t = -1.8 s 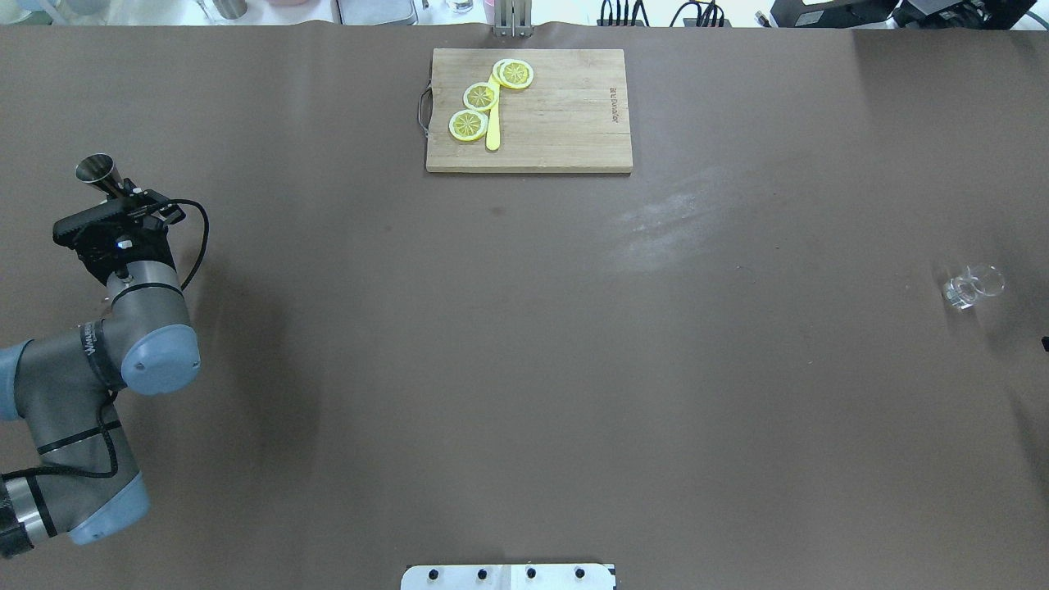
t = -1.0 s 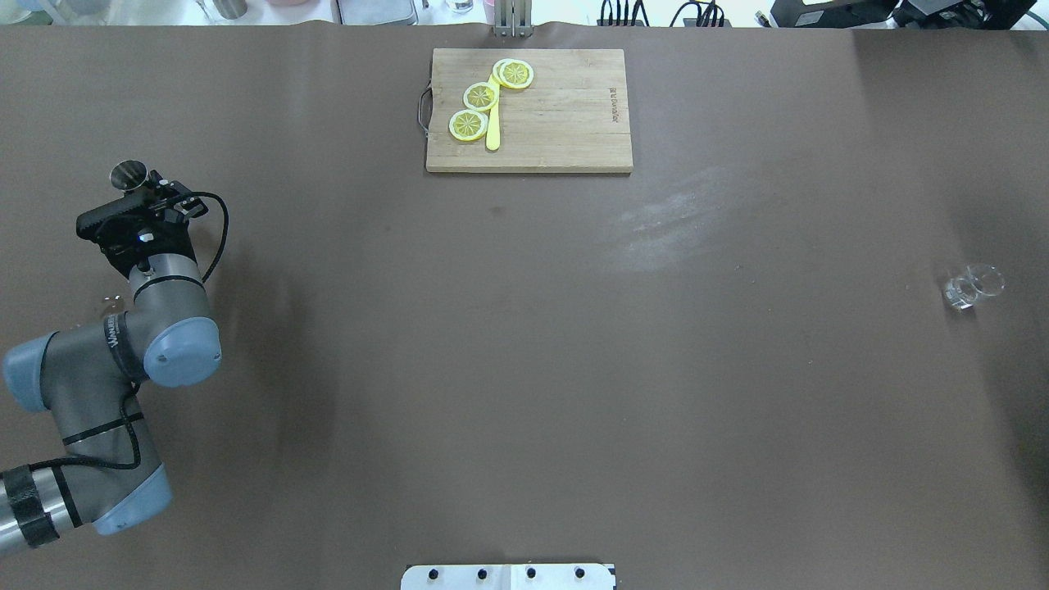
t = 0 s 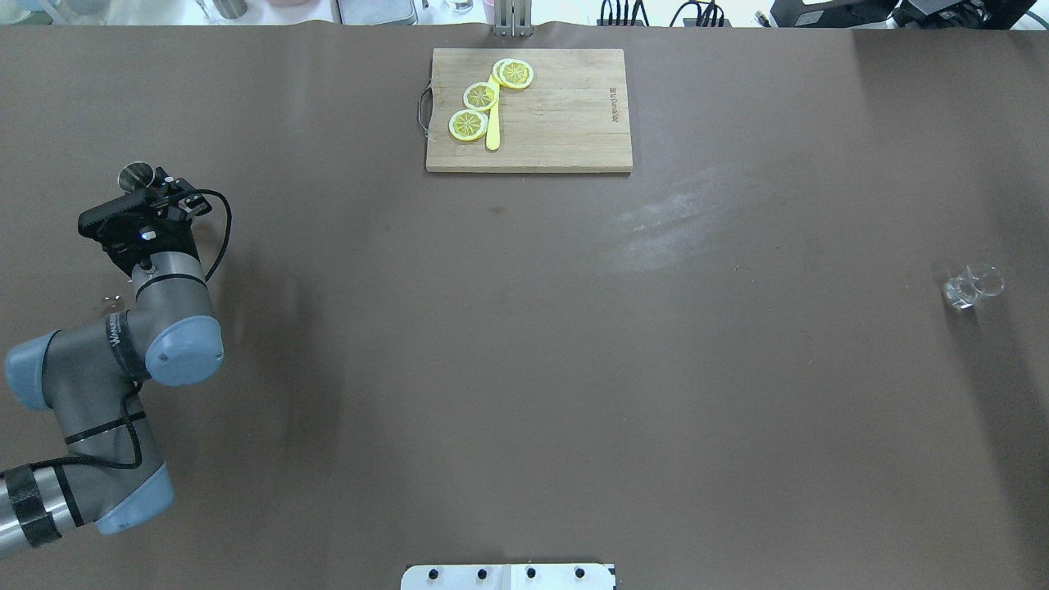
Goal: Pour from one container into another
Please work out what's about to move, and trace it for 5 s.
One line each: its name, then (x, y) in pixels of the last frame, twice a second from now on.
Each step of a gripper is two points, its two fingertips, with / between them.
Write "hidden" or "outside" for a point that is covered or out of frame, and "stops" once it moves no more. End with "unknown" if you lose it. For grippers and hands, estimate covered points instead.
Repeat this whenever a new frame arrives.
robot's left gripper: (132, 183)/(161, 171) (130, 185)/(164, 171) (126, 187)/(168, 170) (116, 191)/(178, 167) (97, 188)/(164, 165) (95, 200)/(167, 179) (128, 242)/(201, 228) (173, 253)/(245, 252) (217, 259)/(286, 275) (242, 247)/(304, 280) (232, 212)/(286, 258)

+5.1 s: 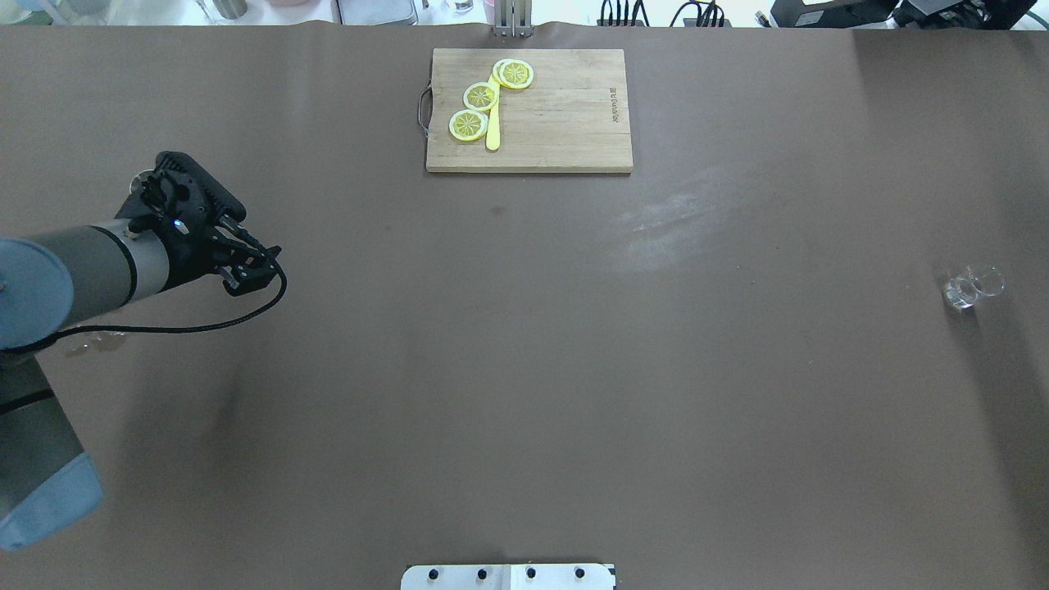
robot's left gripper: (222, 201)/(274, 249) (156, 157)/(203, 211) (42, 123)/(84, 177) outside outside outside outside outside outside outside outside

